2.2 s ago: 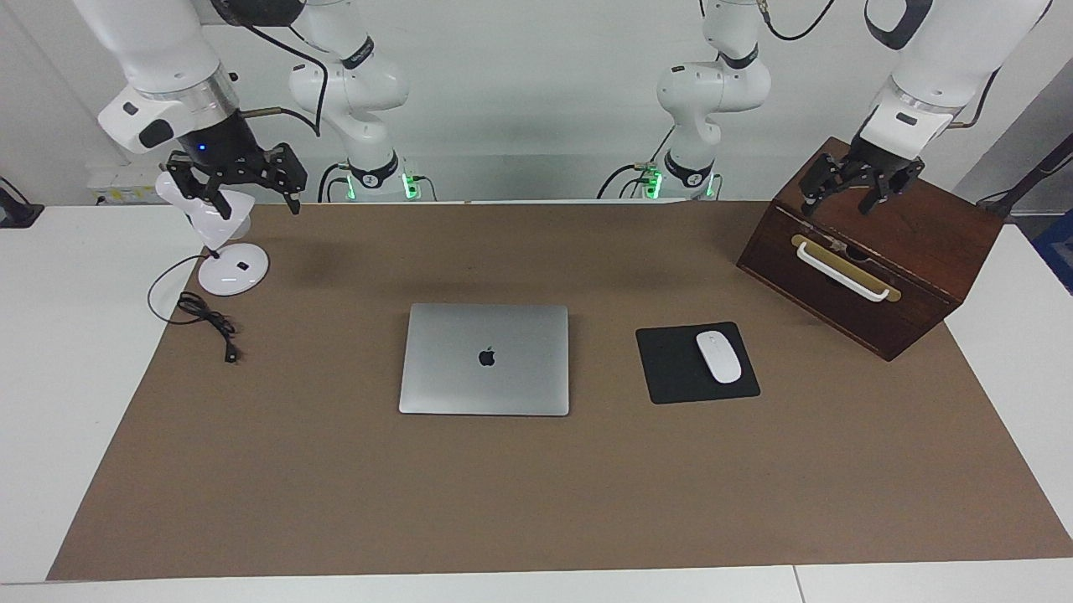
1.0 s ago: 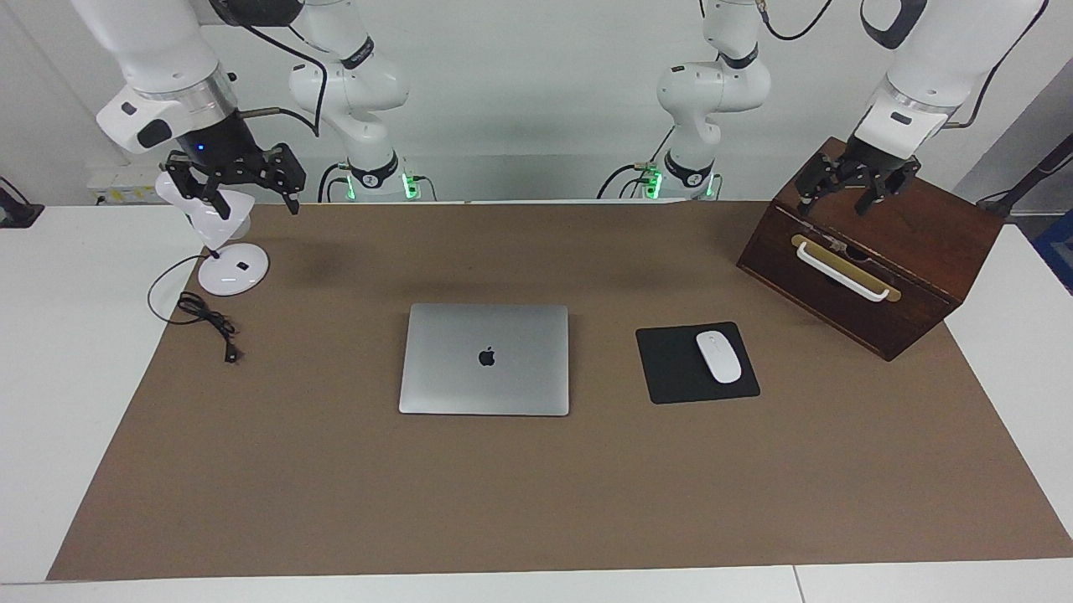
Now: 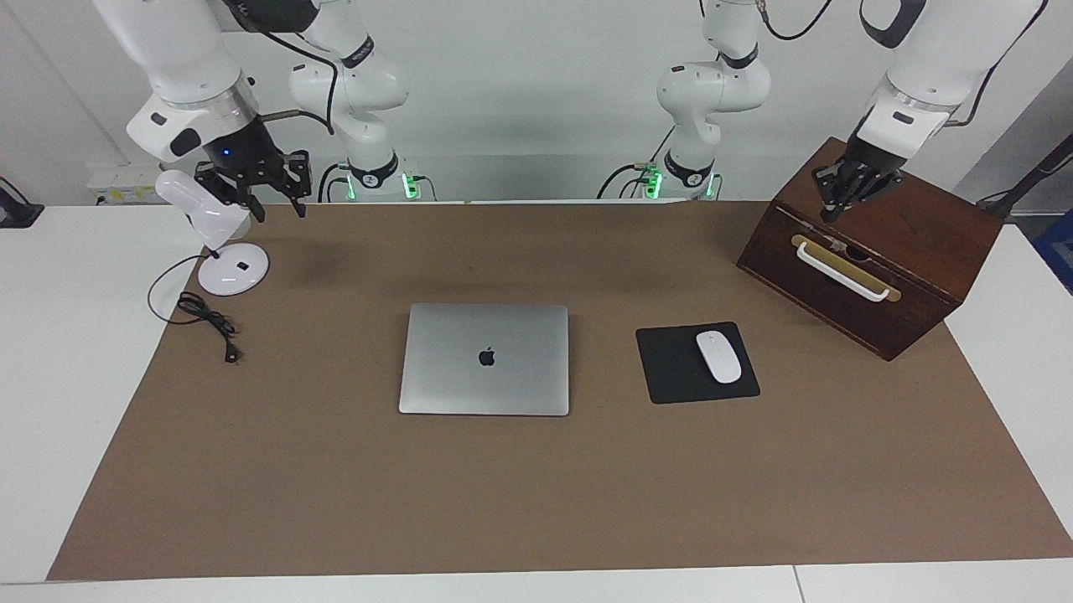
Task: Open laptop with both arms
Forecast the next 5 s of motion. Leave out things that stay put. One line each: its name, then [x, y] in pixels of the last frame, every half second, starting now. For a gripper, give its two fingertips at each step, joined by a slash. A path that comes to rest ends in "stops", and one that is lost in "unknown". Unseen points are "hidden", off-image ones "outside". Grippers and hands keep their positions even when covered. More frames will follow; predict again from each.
robot's left gripper: [829, 217]/[829, 217] [842, 229]/[842, 229] [826, 239]/[827, 239] [760, 258]/[760, 258] [689, 246]/[689, 246] [634, 231]/[635, 231] [616, 235]/[616, 235] [595, 264]/[596, 264] [585, 285]/[585, 285] [581, 292]/[581, 292] [571, 304]/[571, 304]
robot's right gripper: [264, 216]/[301, 212] [318, 216]/[319, 216] [349, 225]/[359, 223] [382, 239]/[409, 238] [406, 247]/[437, 253] [428, 253]/[458, 262] [442, 263]/[465, 275] [470, 269]/[491, 281] [468, 282]/[485, 294] stops

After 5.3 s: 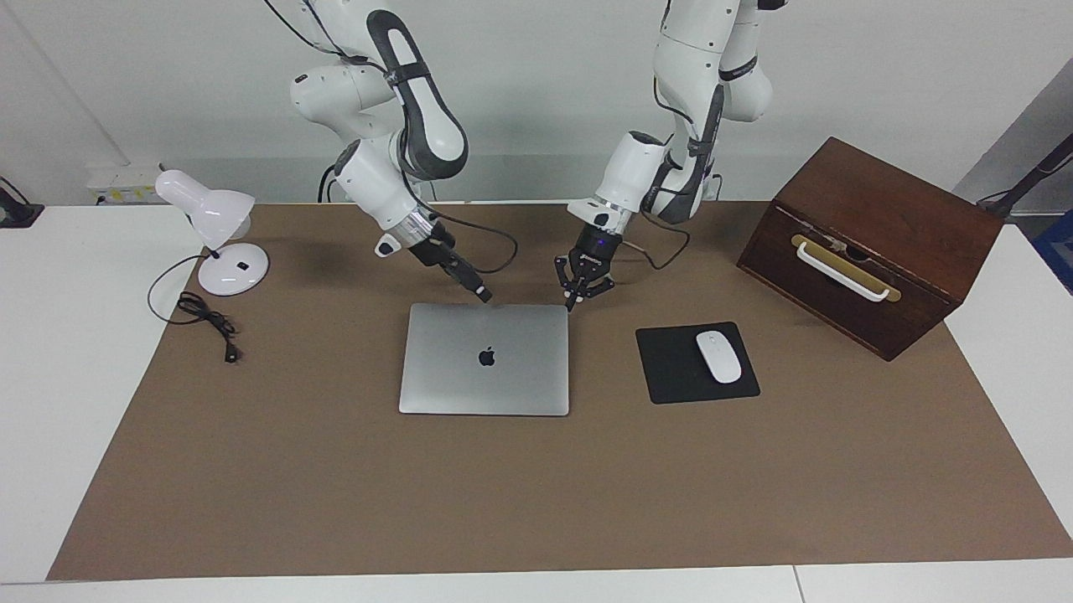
robot's right gripper: [471, 287]/[488, 299] [472, 287]/[488, 299] [472, 287]/[488, 299] [472, 288]/[488, 299] [474, 288]/[489, 300] [477, 291]/[492, 303] [481, 290]/[497, 302] [487, 287]/[504, 299] [493, 285]/[510, 298] [493, 291]/[511, 303] [488, 302]/[506, 313]

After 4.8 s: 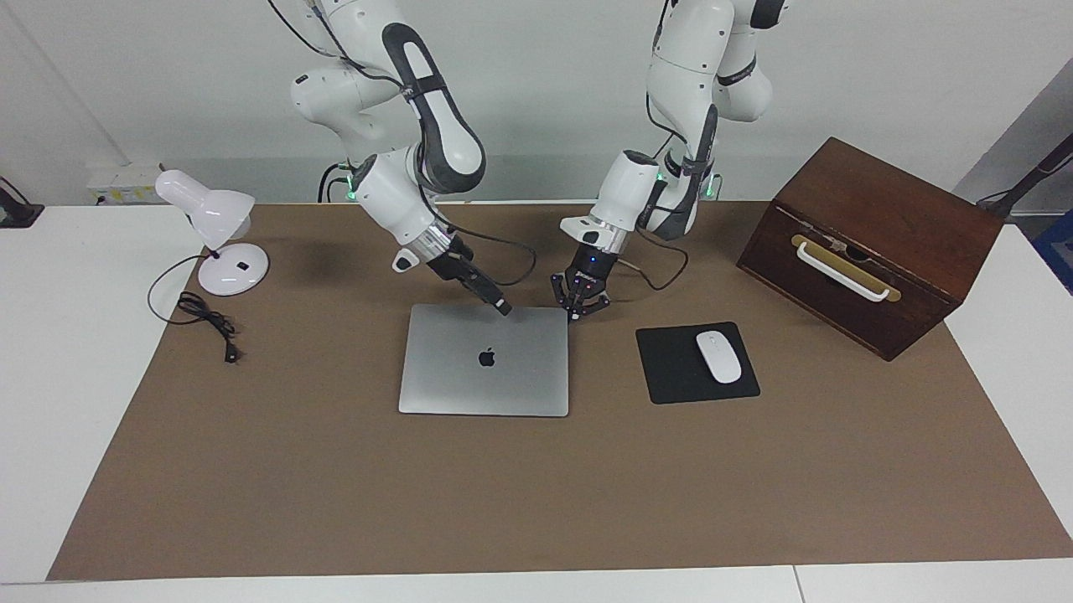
robot's right gripper: [489, 300]/[507, 312] [489, 303]/[507, 314] [490, 304]/[509, 313] [494, 303]/[514, 312] [503, 307]/[523, 312] [506, 318]/[527, 321] [507, 326]/[527, 327] [504, 335]/[526, 333] [489, 344]/[513, 341] [489, 352]/[516, 347] [482, 363]/[508, 359]

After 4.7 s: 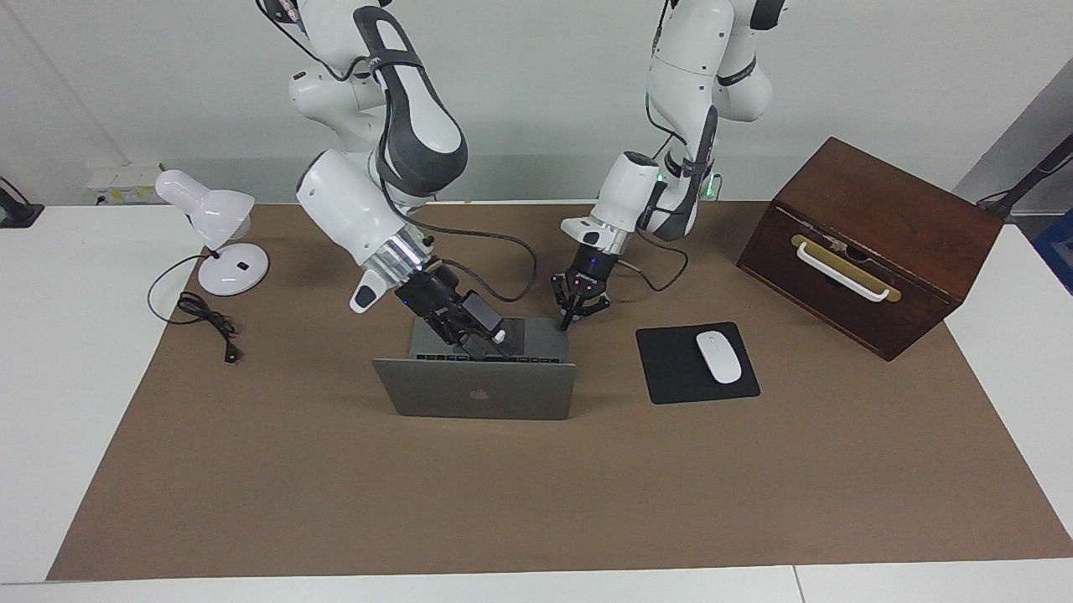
robot's left gripper: [563, 330]/[564, 330] [563, 330]/[564, 330] [563, 330]/[564, 330] [563, 330]/[564, 330] [564, 330]/[564, 330] [573, 331]/[573, 331] [579, 314]/[579, 314] [617, 278]/[617, 278] [674, 229]/[675, 229] [714, 202]/[715, 202] [771, 178]/[771, 178]
robot's right gripper: [483, 358]/[510, 354] [484, 362]/[511, 357] [483, 351]/[523, 340] [447, 315]/[497, 300] [418, 278]/[471, 264] [377, 228]/[434, 218] [333, 190]/[391, 185] [326, 167]/[384, 162] [327, 176]/[383, 171] [321, 199]/[377, 196] [310, 229]/[367, 225]

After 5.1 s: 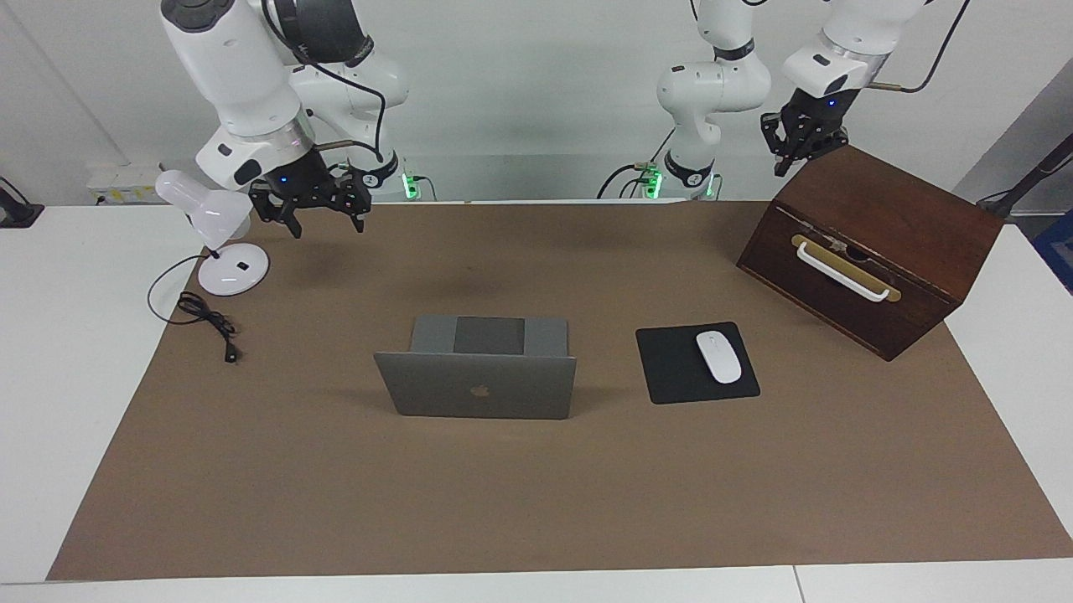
robot's left gripper: [782, 170]/[782, 171] [806, 158]/[815, 159] [802, 147]/[855, 153] [817, 149]/[872, 152] [837, 168]/[892, 172] [837, 183]/[889, 184] [848, 195]/[902, 193] stops
robot's right gripper: [299, 234]/[356, 229] [275, 244]/[334, 241] [276, 241]/[334, 238] [275, 241]/[333, 238] [275, 241]/[333, 239] [273, 244]/[331, 241] [269, 244]/[328, 242] [257, 243]/[315, 242] [242, 233]/[301, 233] stops

